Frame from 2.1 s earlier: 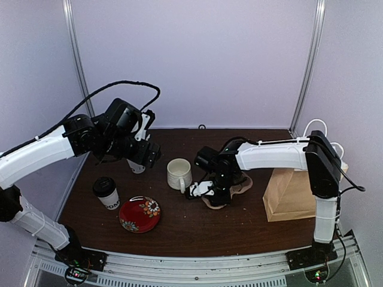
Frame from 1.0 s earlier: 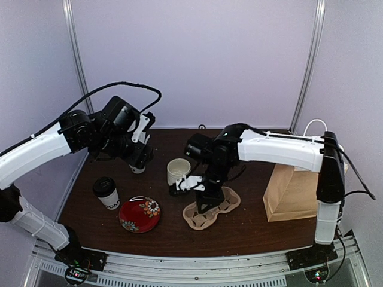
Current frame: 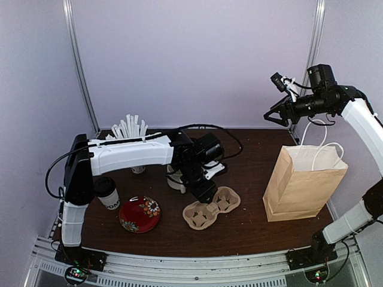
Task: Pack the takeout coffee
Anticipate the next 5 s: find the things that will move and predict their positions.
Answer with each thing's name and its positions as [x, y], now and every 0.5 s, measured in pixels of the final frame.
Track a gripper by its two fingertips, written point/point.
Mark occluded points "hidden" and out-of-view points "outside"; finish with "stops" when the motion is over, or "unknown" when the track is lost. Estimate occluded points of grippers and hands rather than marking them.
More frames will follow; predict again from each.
cardboard cup carrier: [211, 208] [211, 208] [211, 208] [211, 208] [211, 208] [211, 208] [211, 207] [209, 200] [203, 185] [198, 185] [189, 172]
brown paper bag: [303, 182] [303, 182] [303, 182] [303, 182] [303, 182] [303, 182] [303, 182] [303, 182] [303, 182] [302, 182] [289, 178]
robot's left gripper: [200, 193]/[210, 203] [206, 197]/[215, 206] [206, 202]/[215, 211] [209, 202]/[217, 210] [209, 205]/[216, 213] [208, 205]/[215, 213] [208, 206]/[213, 212] [207, 196]/[213, 202] [200, 182]/[204, 188] [195, 184]/[199, 190] [185, 169]/[190, 175]
robot's right gripper: [265, 117]/[271, 110] [263, 123]/[269, 115] [262, 124]/[268, 117] [262, 124]/[268, 117] [262, 124]/[268, 117] [262, 125]/[268, 118] [262, 125]/[268, 118] [283, 108]/[290, 100] [321, 119]/[327, 108] [318, 137]/[320, 130] [291, 142]/[291, 142]

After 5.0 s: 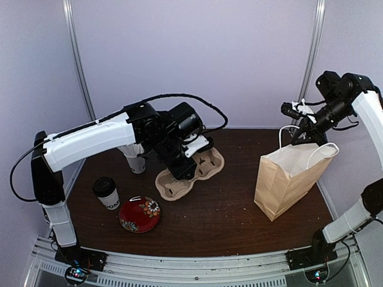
cardboard cup carrier: [190, 173] [176, 155] [184, 139] [215, 126] [242, 143] [243, 131] [253, 132] [262, 155] [263, 166] [263, 163] [264, 158]
brown paper bag: [290, 177] [268, 184] [246, 179] [245, 178] [245, 186] [242, 184] [241, 190] [242, 193] [244, 192] stops
robot's left gripper: [186, 171]/[191, 177] [170, 154]/[175, 160] [170, 132]/[174, 138] [218, 136]/[218, 145] [235, 143]/[234, 153] [232, 132]/[231, 143] [248, 138]/[246, 148] [254, 155]/[252, 165] [257, 169]/[254, 178] [258, 168]/[256, 178] [255, 154]/[254, 165]
robot's right gripper: [292, 143]/[292, 143] [279, 130]/[279, 130] [266, 149]/[266, 149] [257, 139]/[257, 139] [256, 143]/[256, 143] [256, 145]/[256, 145] [255, 149]/[255, 149] [254, 156]/[254, 156] [249, 161]/[249, 161] stops

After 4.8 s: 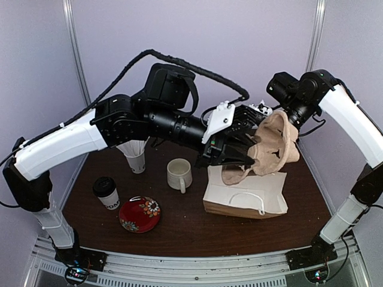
cardboard cup carrier: [263, 149] [264, 176] [259, 189] [252, 194] [250, 192] [247, 190] [245, 190] [239, 187] [231, 186] [222, 192] [216, 197]
brown paper bag: [245, 191] [245, 191] [242, 193] [244, 193] [244, 192] [242, 191] [241, 189] [236, 186] [228, 189] [218, 199] [210, 205]
robot's left gripper: [255, 149]/[253, 161] [258, 170]/[256, 182] [255, 180]/[253, 191] [249, 188]/[247, 198] [245, 184]/[244, 193] [239, 183]/[237, 192] [237, 182]/[236, 191] [234, 179]/[233, 187] [226, 181]/[225, 189] [216, 193]/[214, 201] [209, 201]/[208, 208]
robot's right gripper: [250, 161]/[250, 161] [250, 159]/[250, 159] [250, 159]/[250, 159] [250, 158]/[250, 157] [256, 151]/[253, 147] [263, 165]/[257, 154] [276, 145]/[271, 132] [257, 160]/[259, 158] [234, 185]/[236, 182] [228, 202]/[228, 199] [229, 199]/[229, 198]

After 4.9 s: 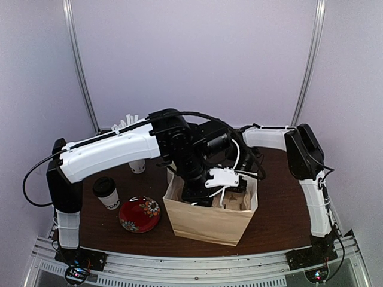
robot's left gripper: [209, 200]/[208, 208] [207, 202]/[206, 209] [204, 204]/[203, 211] [202, 209]/[202, 217] [201, 207]/[200, 220] [201, 201]/[201, 218] [208, 181]/[209, 201] [196, 134]/[199, 158] [198, 126]/[208, 143] [192, 123]/[204, 140] [162, 117]/[177, 134]
robot's right gripper: [228, 203]/[227, 202] [250, 171]/[250, 169] [261, 166]/[261, 162] [259, 168]/[259, 164] [259, 168]/[259, 164] [259, 167]/[259, 163] [258, 167]/[258, 163] [256, 166]/[257, 163] [256, 166]/[256, 163] [258, 147]/[254, 139] [221, 150]/[221, 148]

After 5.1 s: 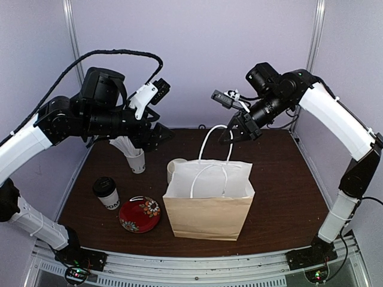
cardboard cup carrier: hidden [239, 167] [246, 180] [247, 200] [246, 201] hidden hidden hidden hidden hidden hidden
brown paper bag: [209, 199] [235, 161] [238, 181] [243, 208] [245, 210] [253, 180] [259, 169] stops
robot's left gripper: [158, 118]/[174, 135] [156, 121]/[172, 139] [156, 121]/[172, 139] [158, 121]/[173, 140] [158, 121]/[174, 141] [147, 127]/[163, 146] [103, 143]/[127, 155] [85, 169]/[109, 175] [91, 180]/[112, 184] [93, 183]/[113, 187] [96, 184]/[112, 187]
robot's right gripper: [221, 143]/[221, 143] [244, 128]/[244, 128] [243, 160]/[243, 160] [256, 192]/[256, 192] [257, 209]/[257, 209] [265, 149]/[265, 149] [269, 140]/[268, 134] [279, 130]/[283, 114] [277, 125]/[283, 110] [276, 126]/[281, 112] [275, 127]/[280, 113]

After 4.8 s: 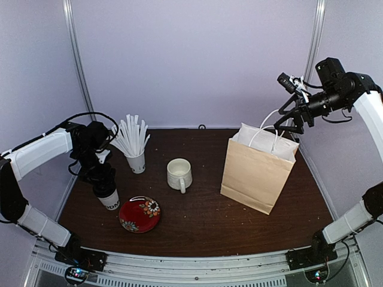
white coffee cup with black lid: [107, 193] [107, 176] [160, 177] [190, 195] [202, 206] [202, 211] stops
robot's left gripper: [95, 184]/[113, 187] [95, 167]/[112, 170] [149, 163]/[163, 173] [189, 184]/[201, 198] [199, 194]/[209, 209] [196, 193]/[210, 214] [174, 153]/[191, 175] [131, 127]/[154, 140] [108, 122]/[134, 131] [108, 127]/[134, 136] [108, 128]/[134, 137]
robot's right gripper: [275, 126]/[280, 112] [275, 127]/[279, 113] [275, 121]/[284, 109] [279, 119]/[289, 107] [282, 119]/[291, 106] [282, 119]/[291, 107] [275, 127]/[278, 108] [222, 192]/[218, 167] [207, 212]/[204, 188] [203, 214]/[201, 192] [202, 215]/[201, 197]

